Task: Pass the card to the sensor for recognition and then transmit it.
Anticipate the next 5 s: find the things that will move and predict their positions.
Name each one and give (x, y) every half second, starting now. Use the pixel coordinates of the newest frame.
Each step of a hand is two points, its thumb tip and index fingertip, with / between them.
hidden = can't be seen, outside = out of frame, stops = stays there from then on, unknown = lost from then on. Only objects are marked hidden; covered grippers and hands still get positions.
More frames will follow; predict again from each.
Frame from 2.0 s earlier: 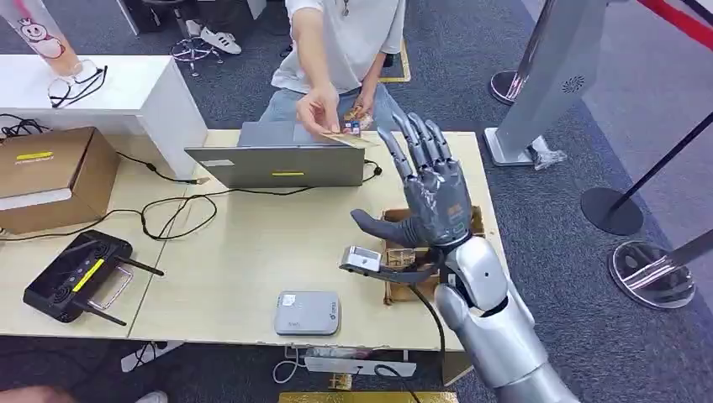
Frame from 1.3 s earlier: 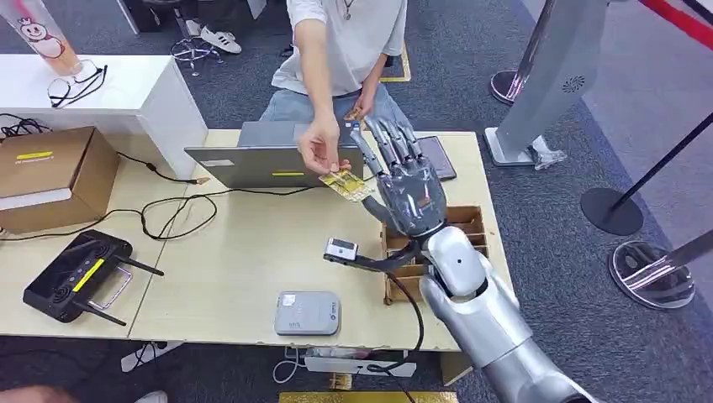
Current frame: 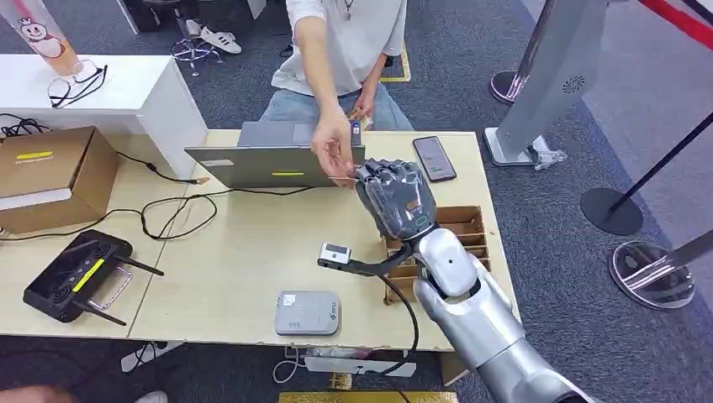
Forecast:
yellow patterned card: (350, 178) (333, 199) (316, 221) (306, 254) (304, 276) (310, 297) (315, 309) (316, 311) (318, 309) stops
robot hand: (359, 185)/(358, 171) (348, 201)/(347, 186) (337, 217)/(337, 201) (326, 246)/(326, 227) (321, 266)/(320, 249) (326, 288)/(324, 272) (329, 300)/(327, 284) (329, 304)/(326, 287) (331, 303)/(329, 285) (333, 304)/(330, 285) (329, 299)/(327, 279)
human hand on the left: (350, 169)/(346, 181) (383, 151)/(378, 166) (417, 133)/(409, 150) (427, 132)/(413, 147) (387, 118)/(380, 130) (346, 106)/(344, 118) (342, 105)/(341, 118) (350, 105)/(351, 117) (350, 101)/(354, 115) (343, 99)/(345, 116) (342, 104)/(340, 117)

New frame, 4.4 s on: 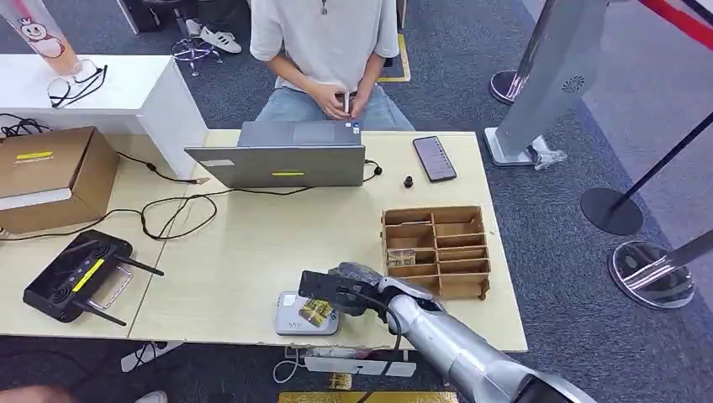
yellow patterned card: (319, 310) (319, 308) (304, 290) (299, 252) (314, 212) (331, 183) (342, 164) (326, 176) (280, 124) (340, 105) (335, 108)
robot hand: (333, 304)/(330, 285) (332, 303)/(330, 283) (318, 283)/(315, 262) (315, 244)/(313, 226) (334, 209)/(334, 193) (349, 184)/(351, 168) (360, 169)/(364, 158) (334, 184)/(333, 168) (317, 209)/(317, 139) (308, 217)/(326, 136) (320, 230)/(335, 144)
human hand on the left: (343, 98)/(346, 116) (341, 104)/(339, 117) (346, 105)/(347, 117) (355, 105)/(358, 115) (324, 95)/(317, 111) (311, 113)/(301, 134) (332, 134)/(332, 173) (315, 170)/(320, 180) (273, 119)/(286, 127) (334, 97)/(335, 108) (330, 105)/(326, 117)
human hand on the right: (354, 102)/(352, 116) (350, 107)/(346, 118) (353, 107)/(351, 117) (358, 106)/(358, 117) (350, 110)/(346, 118) (350, 112)/(346, 120) (352, 112)/(351, 121) (355, 115)/(356, 125) (355, 115)/(358, 126) (349, 102)/(345, 112) (339, 102)/(338, 112)

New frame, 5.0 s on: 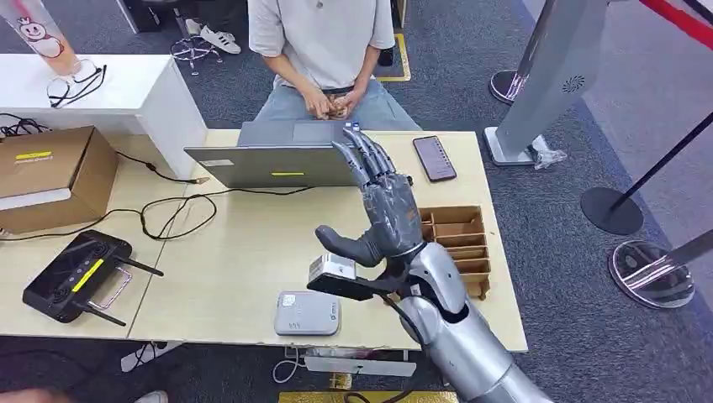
robot hand: (320, 230)/(335, 144) (363, 248)/(345, 165) (387, 279)/(365, 194) (402, 292)/(380, 204) (403, 293)/(384, 205) (397, 291)/(390, 206) (391, 291)/(396, 207) (386, 287)/(402, 207) (379, 273)/(401, 200) (379, 256)/(401, 187) (400, 251)/(412, 185)
human hand on the left: (330, 105)/(326, 117) (338, 104)/(338, 117) (336, 99)/(334, 115) (339, 101)/(339, 116) (342, 104)/(343, 117) (340, 104)/(340, 117) (338, 104)/(337, 117) (339, 100)/(339, 115) stops

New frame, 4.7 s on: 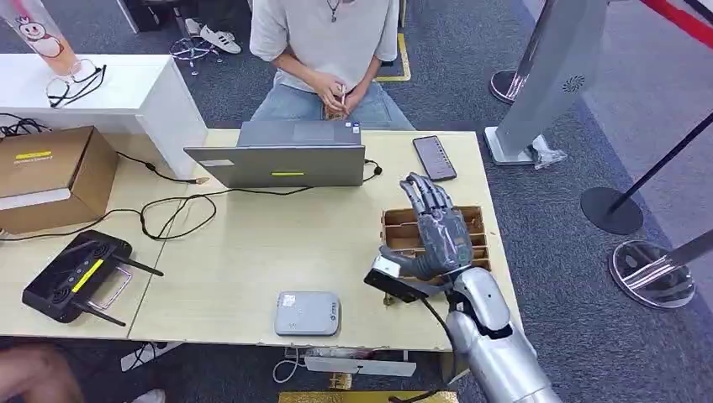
tan card: hidden hidden hidden hidden hidden hidden hidden (418, 226) (411, 212) (404, 195) (394, 184)
robot hand: (382, 249)/(402, 183) (412, 251)/(418, 187) (431, 253)/(427, 191) (431, 254)/(424, 192) (427, 245)/(416, 191) (422, 233)/(412, 199) (421, 232)/(415, 207) (420, 232)/(418, 216) (417, 218)/(415, 204) (414, 201)/(412, 191) (402, 191)/(400, 182)
human hand on the left: (342, 89)/(342, 108) (339, 104)/(336, 116) (338, 113)/(334, 120) (339, 114)/(334, 120) (336, 113)/(328, 120) (335, 109)/(324, 118) (336, 110)/(326, 119) (338, 110)/(329, 119) (340, 91)/(334, 104) (341, 67)/(340, 86) (340, 87)/(343, 118)
human hand on the right: (346, 101)/(340, 114) (346, 109)/(342, 118) (346, 114)/(344, 121) (347, 116)/(343, 121) (341, 115)/(337, 121) (338, 111)/(333, 119) (339, 112)/(334, 119) (341, 112)/(335, 119) stops

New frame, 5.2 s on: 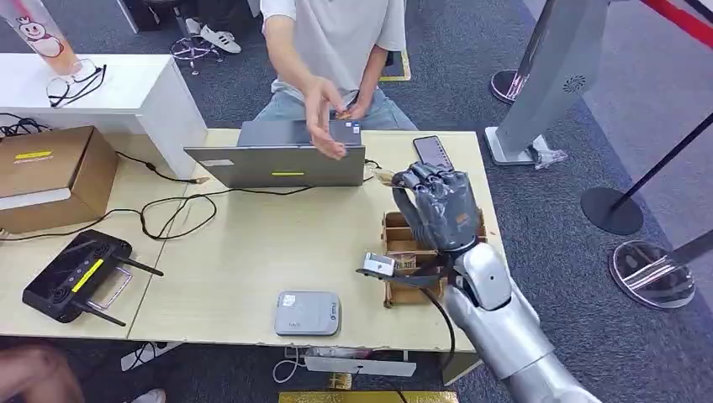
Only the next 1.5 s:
tan card: (390, 178) (356, 159) (345, 166) (333, 74)
robot hand: (397, 186)/(396, 177) (371, 171)/(370, 160) (354, 186)/(352, 153) (352, 193)/(347, 139)
human hand on the left: (343, 111)/(344, 149) (358, 148)/(354, 163) (339, 157)/(333, 165) (324, 73)/(327, 81)

